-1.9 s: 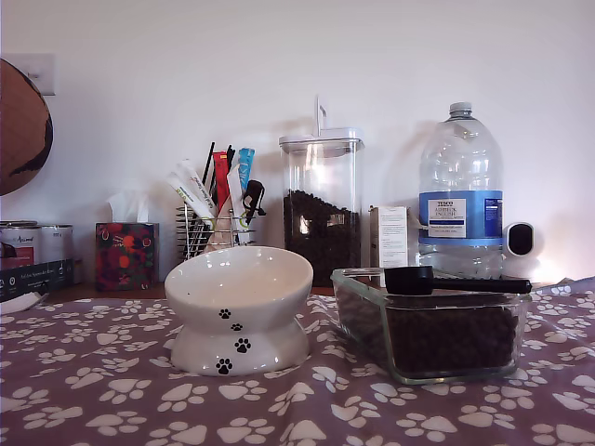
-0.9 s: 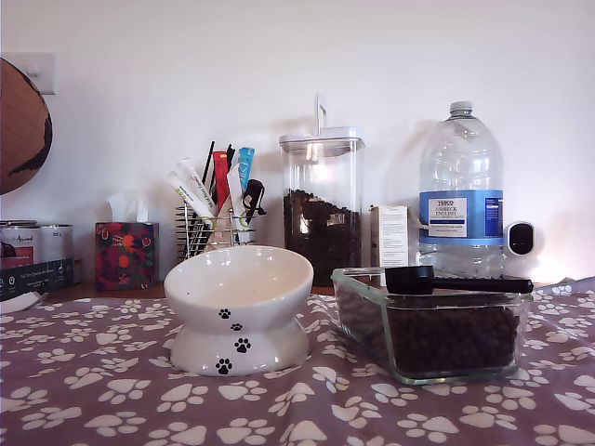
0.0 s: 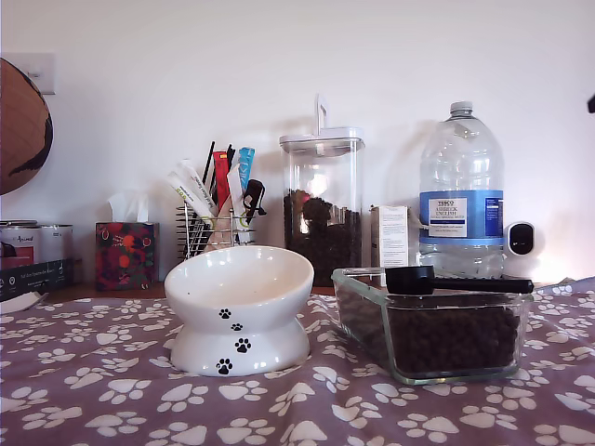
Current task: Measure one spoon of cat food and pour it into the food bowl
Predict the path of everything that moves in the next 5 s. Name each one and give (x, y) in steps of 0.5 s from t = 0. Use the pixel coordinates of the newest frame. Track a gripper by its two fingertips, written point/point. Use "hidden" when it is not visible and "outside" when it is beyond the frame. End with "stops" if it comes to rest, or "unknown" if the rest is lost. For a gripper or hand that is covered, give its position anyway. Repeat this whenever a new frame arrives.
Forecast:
black measuring scoop: (448, 282) (448, 282) (448, 282) (448, 282) (448, 282) (448, 282) (447, 282) (445, 279) (442, 270) (435, 248) (430, 227)
right gripper: (589, 106)/(593, 119) (514, 137)/(534, 154) (455, 188)/(482, 198) (426, 229)/(458, 233) (425, 258)/(449, 261) (432, 273)/(445, 277) (438, 279)/(445, 284) (441, 280)/(444, 285) (437, 270)/(439, 277) (430, 248)/(433, 255) (434, 223)/(438, 229)

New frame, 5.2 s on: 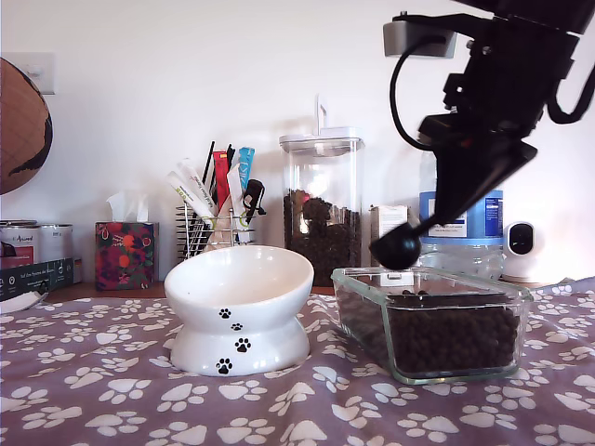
black measuring scoop: (429, 223) (462, 203) (464, 230) (408, 205) (425, 220) (429, 246) (416, 262) (436, 266) (428, 267) (430, 275) (437, 278)
right gripper: (436, 216)/(441, 223) (478, 189)/(484, 193) (472, 221)/(480, 225) (414, 194)/(422, 199) (430, 203)/(438, 206) (427, 237)/(436, 240) (413, 254)/(423, 256) (435, 260)/(445, 263) (426, 264)/(435, 268) (427, 273)/(436, 277) (423, 284)/(431, 289)

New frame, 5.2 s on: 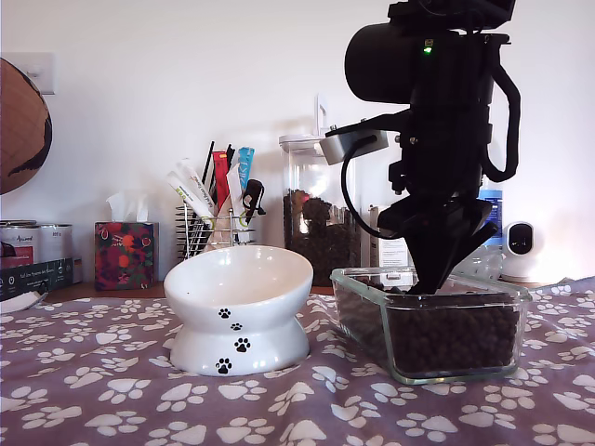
black measuring scoop: (440, 280) (454, 282) (454, 280) (456, 259) (450, 232) (457, 235) (461, 237) (462, 245) (461, 220) (437, 195) (379, 201)
right gripper: (421, 289)/(430, 294) (446, 291)/(456, 295) (446, 289)/(456, 293) (456, 267)/(462, 272) (449, 239)/(456, 244) (457, 240)/(464, 246) (462, 242)/(469, 247) (462, 251)/(469, 256) (460, 225)/(467, 231) (437, 199)/(443, 205) (380, 206)/(386, 213)

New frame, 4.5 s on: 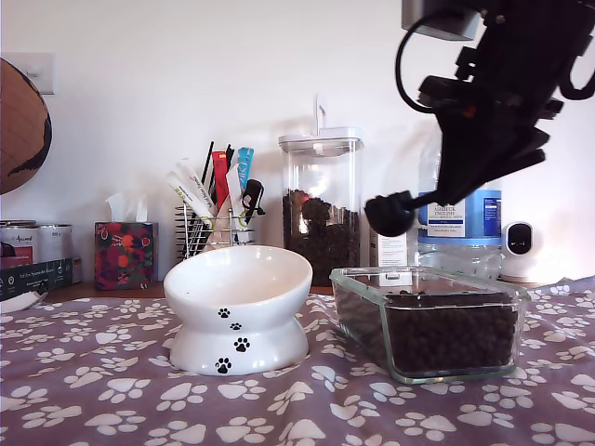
black measuring scoop: (437, 195) (379, 201) (338, 206) (325, 210) (323, 214) (315, 219) (310, 217) (301, 219) (298, 233) (295, 241) (292, 234)
right gripper: (437, 199)/(443, 205) (380, 206)/(386, 213) (339, 212)/(346, 218) (326, 215)/(333, 220) (325, 219)/(332, 225) (317, 222)/(325, 228) (313, 219)/(322, 224) (307, 220)/(315, 226) (305, 232)/(313, 238) (303, 238)/(311, 243) (301, 230)/(310, 236)
left gripper: outside outside outside (43, 206)/(35, 218) (45, 203)/(37, 215) (46, 203)/(38, 215) (46, 202)/(38, 214) (46, 202)/(38, 214) (49, 199)/(40, 212) (50, 197)/(42, 210) (52, 194)/(44, 207)

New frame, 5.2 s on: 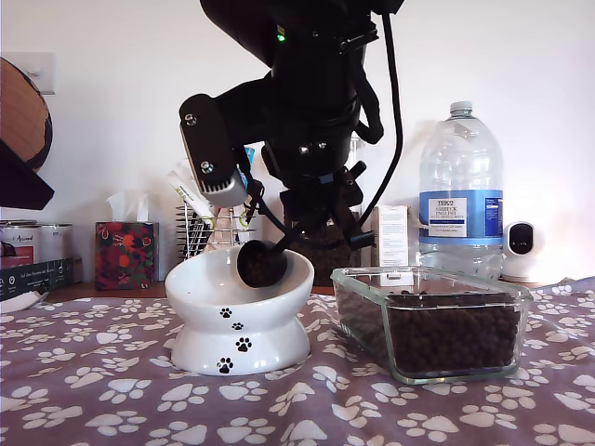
black measuring scoop: (291, 232) (287, 229) (276, 239) (285, 228) (280, 222) (277, 220) (282, 222) (286, 224) (290, 227) (295, 234) (301, 242)
right gripper: (300, 228)/(309, 233) (296, 222)/(304, 228) (284, 230)/(292, 235) (289, 220)/(297, 224) (283, 214)/(292, 218) (281, 211)/(289, 216) (285, 213)/(293, 218) (288, 215)/(296, 220) (292, 218)/(300, 223) (300, 227)/(308, 232) (309, 239)/(317, 245)
left gripper: (53, 192)/(45, 205) (53, 192)/(45, 205) (54, 191)/(46, 204) (53, 190)/(45, 203) (38, 210)/(29, 223) (31, 220)/(20, 233) stops

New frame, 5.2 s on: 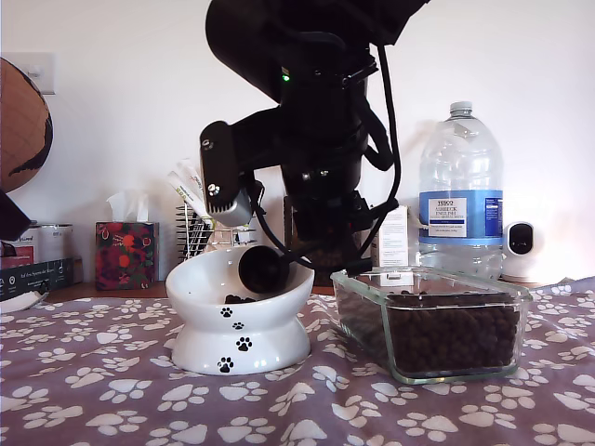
black measuring scoop: (306, 246) (305, 230) (266, 221) (264, 209) (272, 195) (281, 181) (284, 176) (284, 182) (281, 188) (274, 186) (266, 178)
right gripper: (314, 246)/(322, 253) (310, 227)/(318, 233) (271, 211)/(279, 217) (269, 199)/(277, 204) (278, 187)/(286, 193) (287, 175)/(296, 181) (290, 172)/(298, 178) (289, 177)/(297, 183) (286, 183)/(295, 189) (281, 181)/(289, 186) (274, 174)/(283, 179)

